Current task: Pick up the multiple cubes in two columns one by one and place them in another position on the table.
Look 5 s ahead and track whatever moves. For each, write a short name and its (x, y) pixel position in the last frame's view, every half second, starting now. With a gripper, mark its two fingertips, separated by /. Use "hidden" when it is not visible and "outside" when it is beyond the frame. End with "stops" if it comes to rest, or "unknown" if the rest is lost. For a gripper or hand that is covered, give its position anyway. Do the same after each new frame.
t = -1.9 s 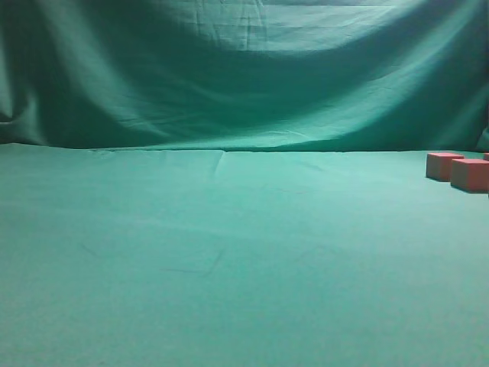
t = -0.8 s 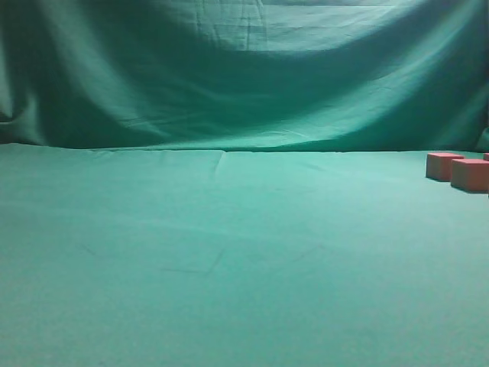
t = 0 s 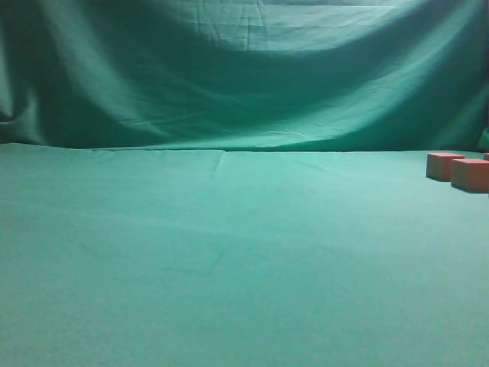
pink cube: hidden hidden hidden hidden hidden hidden hidden hidden hidden (296, 148) (296, 165)
black gripper: outside outside outside outside outside outside outside outside outside (282, 158)/(309, 151) (281, 176)/(310, 168)

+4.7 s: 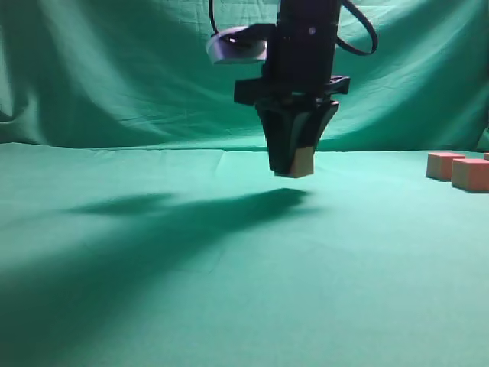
pink cube: (294, 161) (297, 167) (300, 173) (302, 177) stops
black gripper: (280, 171)/(307, 164) (282, 179)/(311, 171) (283, 186)/(315, 178) (278, 191)/(321, 179) (257, 110)/(315, 101) outside outside outside outside outside outside

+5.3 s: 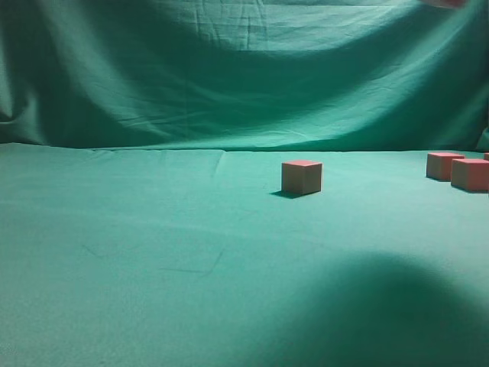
pink cube: (444, 0) (261, 77) (243, 134) (256, 161) (254, 169) stops
black gripper: outside (246, 78)/(270, 71) (234, 139)/(249, 132) (250, 167)/(261, 159) (248, 175)/(260, 166) (241, 182)/(259, 168) (242, 156)/(271, 136) outside outside outside outside

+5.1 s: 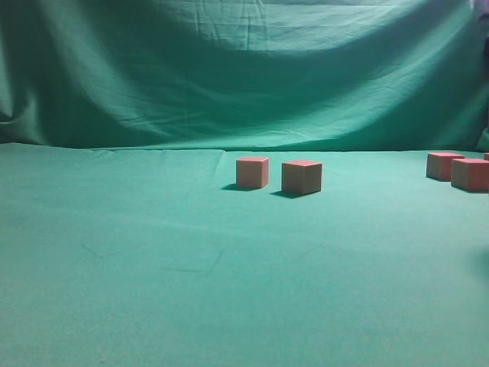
pink cube: hidden hidden hidden hidden (291, 27) (185, 117) (198, 144) (205, 164) (204, 169) stops
black gripper: outside outside outside outside (264, 38)/(309, 27) (162, 127)/(200, 128) (179, 156)/(214, 154) (187, 176)/(221, 172) (186, 180)/(220, 177) (186, 180)/(220, 177) (182, 183)/(222, 178)

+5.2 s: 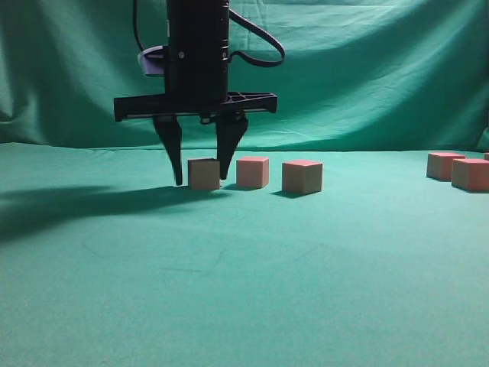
pink cube: hidden hidden hidden hidden hidden hidden hidden hidden hidden (322, 4) (178, 91)
black gripper: (179, 184)/(223, 179) (162, 180)/(223, 173) (151, 168)/(209, 162) outside outside outside outside outside outside outside (156, 86)/(200, 97)

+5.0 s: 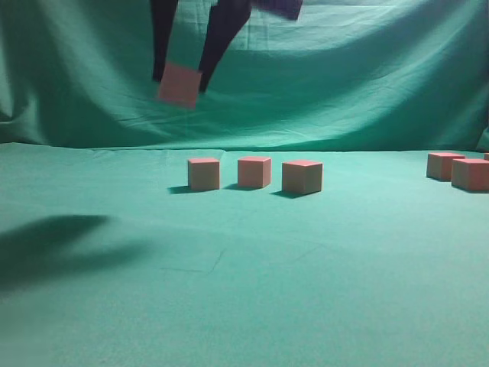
pink cube: (180, 85) (165, 161) (167, 162) (168, 172) (170, 181) stops
black gripper: (157, 80)/(202, 91) (144, 157)/(186, 163) (147, 160)/(187, 164) (148, 169)/(188, 173) (150, 178)/(189, 182) (140, 179)/(203, 184) (127, 161)/(210, 167) outside outside outside outside

